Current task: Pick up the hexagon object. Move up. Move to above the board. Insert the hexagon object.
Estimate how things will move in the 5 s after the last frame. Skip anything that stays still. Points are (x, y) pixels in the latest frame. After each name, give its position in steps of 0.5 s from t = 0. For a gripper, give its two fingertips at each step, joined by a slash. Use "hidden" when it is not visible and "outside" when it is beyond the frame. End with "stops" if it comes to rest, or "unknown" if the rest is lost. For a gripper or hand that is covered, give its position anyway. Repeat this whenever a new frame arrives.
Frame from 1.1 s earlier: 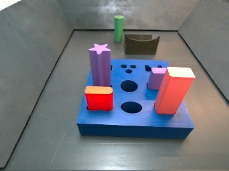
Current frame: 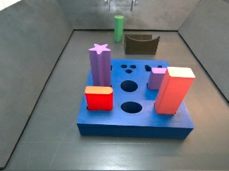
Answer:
green hexagonal peg: (119, 29) (119, 29) (119, 28) (119, 28) (119, 27) (120, 17) (121, 6) (123, 0) hidden hidden hidden
robot gripper: (109, 11)/(131, 11) (108, 23)/(129, 24) (111, 28)/(126, 29) (113, 27)/(124, 28) (113, 26)/(124, 27) (114, 17)/(125, 17) (115, 11)/(126, 12) outside outside outside outside

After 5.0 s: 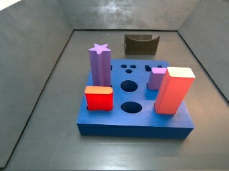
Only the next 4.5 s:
green hexagonal peg: hidden hidden hidden (109, 3) (110, 20) (110, 39) (108, 48) (106, 50) (104, 56) (102, 64)
robot gripper: outside outside outside outside (101, 19)/(121, 21) (101, 39)/(120, 41) (100, 48)/(118, 50) (98, 50)/(115, 52) (95, 56)/(112, 57) (94, 67)/(111, 68)

